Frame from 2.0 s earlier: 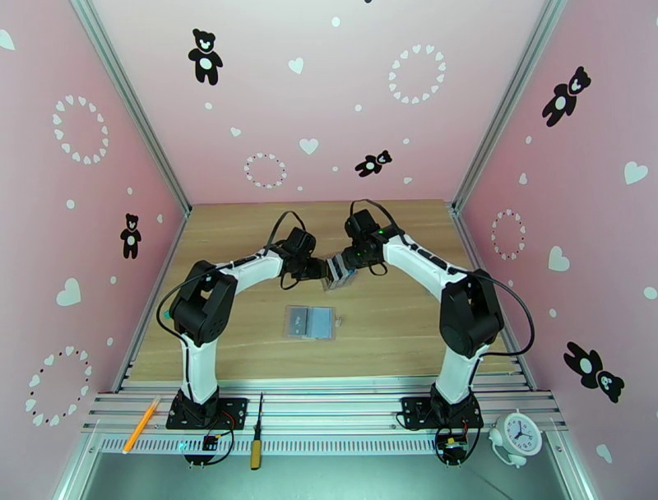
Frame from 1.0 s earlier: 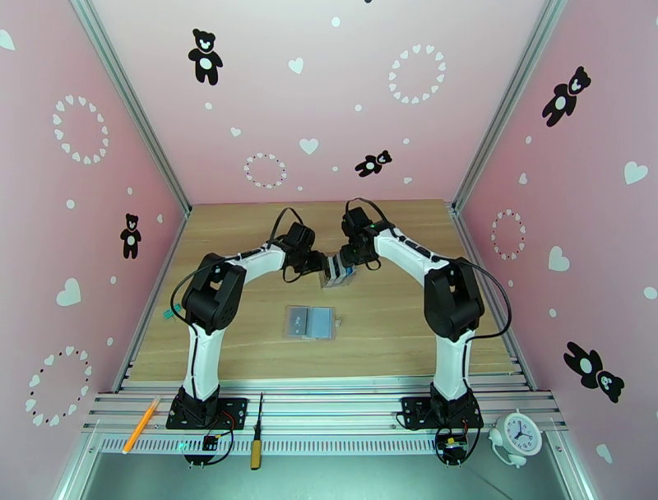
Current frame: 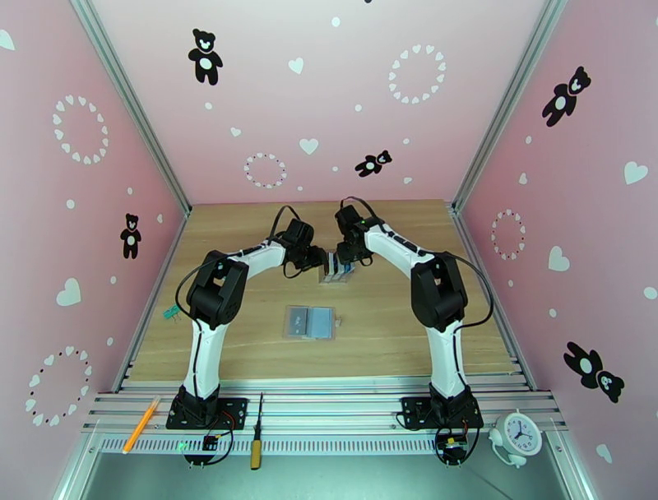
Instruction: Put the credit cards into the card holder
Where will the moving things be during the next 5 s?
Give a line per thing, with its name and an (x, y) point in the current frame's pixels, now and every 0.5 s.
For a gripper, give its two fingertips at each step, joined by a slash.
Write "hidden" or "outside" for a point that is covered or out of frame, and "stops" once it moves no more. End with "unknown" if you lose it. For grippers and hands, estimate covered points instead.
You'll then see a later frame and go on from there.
blue credit card: (345, 263) (345, 262) (345, 262) (345, 262) hidden hidden (347, 259) (347, 258) (347, 250) (344, 255) (330, 288)
left gripper: (324, 255)/(324, 264) (325, 254)/(325, 263) (325, 254)/(325, 263) (325, 254)/(325, 263) (325, 254)/(325, 263) (325, 254)/(325, 263) (325, 254)/(325, 263) (325, 254)/(325, 263) (326, 252)/(326, 262) (323, 248)/(323, 256) (309, 278)/(309, 287)
right gripper: (340, 260)/(347, 261) (340, 259)/(347, 260) (341, 259)/(347, 260) (340, 259)/(346, 260) (341, 264)/(347, 265) (344, 265)/(348, 265) (346, 259)/(349, 259) (345, 257)/(348, 257) (346, 250)/(349, 251) (348, 254)/(350, 256) (337, 287)/(338, 290)

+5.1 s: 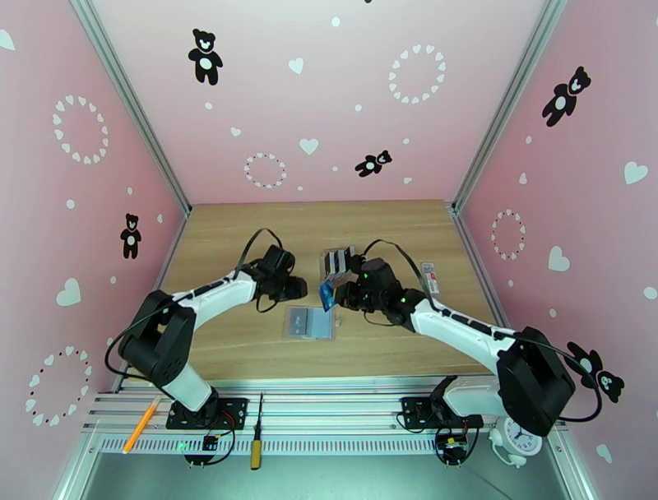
blue credit card: (327, 295) (316, 307) (314, 312) (315, 317) stops
left gripper: (305, 286)/(305, 294) (294, 310)/(294, 317) (293, 316)/(293, 323) stops
right gripper: (334, 295)/(335, 298) (322, 307)/(323, 310) (320, 312)/(321, 315) (322, 317)/(323, 320) (324, 321)/(325, 324) (323, 321)/(324, 324) stops

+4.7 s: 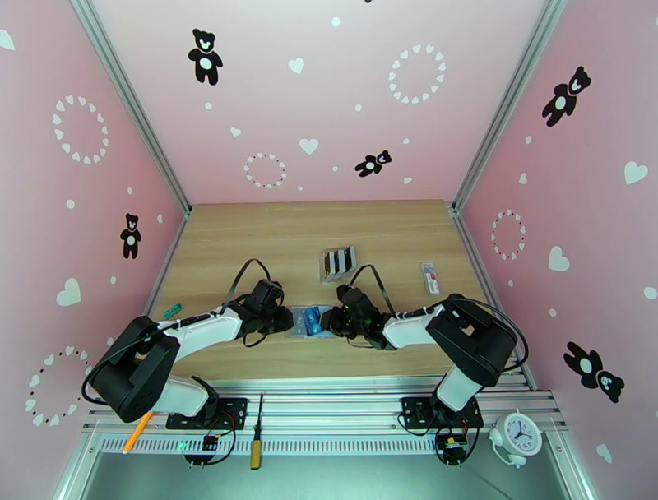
blue credit card: (313, 321) (312, 321) (311, 321) (308, 322) (300, 323) (298, 322) (299, 316) (299, 310) stops
left gripper: (292, 320)/(292, 326) (292, 320)/(292, 326) (293, 320)/(293, 326) (293, 320)/(293, 326) (292, 321)/(292, 327) (291, 321)/(291, 327) (292, 313)/(292, 319) (291, 305)/(291, 313) stops
right gripper: (320, 321)/(321, 324) (318, 321)/(319, 324) (316, 321)/(317, 324) (311, 321)/(312, 325) (303, 322)/(304, 326) (299, 320)/(300, 324) (301, 315)/(302, 319) (302, 308)/(303, 312) stops

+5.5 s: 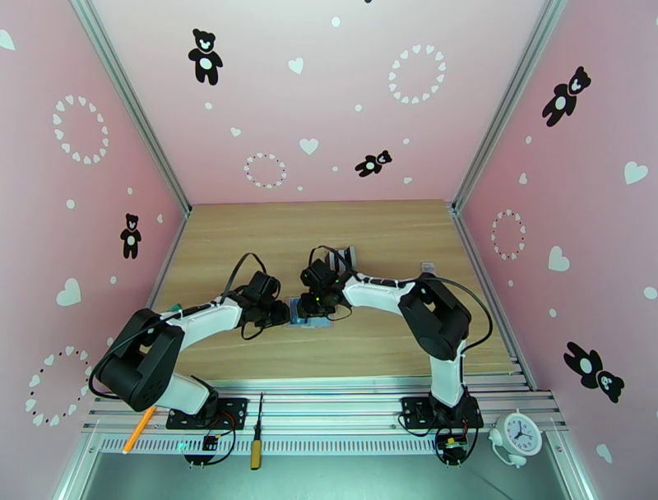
left gripper: (289, 313)/(289, 320) (288, 311)/(288, 318) (287, 308)/(287, 316) (295, 307)/(295, 318) (303, 307)/(303, 321) (304, 309)/(304, 323) stops
right gripper: (298, 308)/(299, 314) (295, 306)/(297, 312) (294, 303)/(296, 310) (303, 302)/(305, 308) (312, 300)/(314, 306) (314, 299)/(316, 306) (315, 301)/(317, 307) (313, 301)/(315, 308) (311, 302)/(313, 308) (308, 302)/(310, 308) (305, 301)/(308, 307)

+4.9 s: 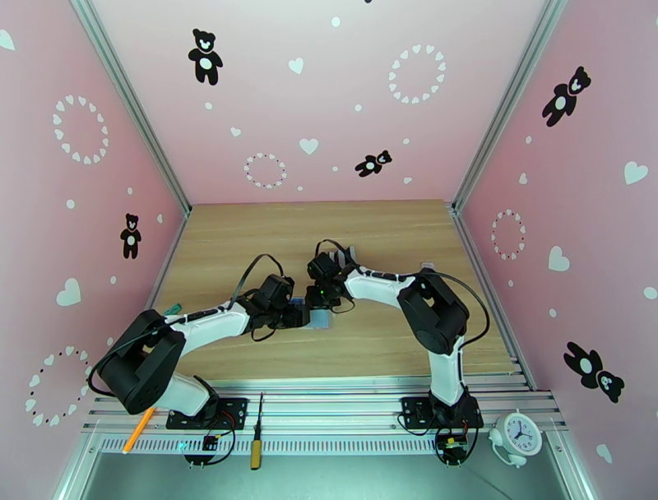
left gripper: (308, 310)/(308, 323) (306, 310)/(306, 323) (305, 310)/(305, 323) (302, 311)/(302, 326) (300, 312)/(300, 327) (296, 312)/(296, 328) (296, 314)/(296, 329) (298, 315)/(298, 330) (300, 314)/(300, 330) stops

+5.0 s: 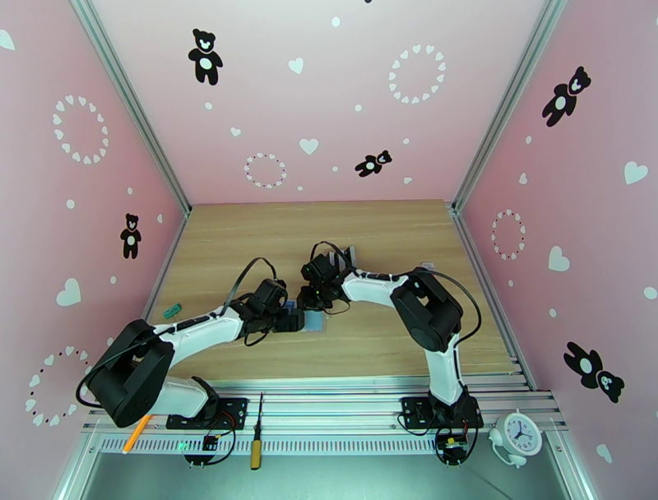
left gripper: (303, 313)/(303, 328) (303, 312)/(303, 327) (303, 311)/(303, 327) (303, 311)/(303, 326) (303, 311)/(303, 326) (304, 310)/(304, 325) (305, 309)/(305, 325) (304, 308)/(304, 323) (297, 304)/(297, 319) (287, 306)/(287, 321) (285, 306)/(285, 321)
right gripper: (297, 302)/(300, 309) (300, 298)/(303, 304) (303, 293)/(305, 299) (304, 292)/(306, 298) (304, 297)/(306, 304) (303, 298)/(306, 305) (303, 298)/(305, 305) (302, 298)/(304, 304) (298, 297)/(300, 303) (288, 294)/(290, 301) (286, 296)/(288, 303)

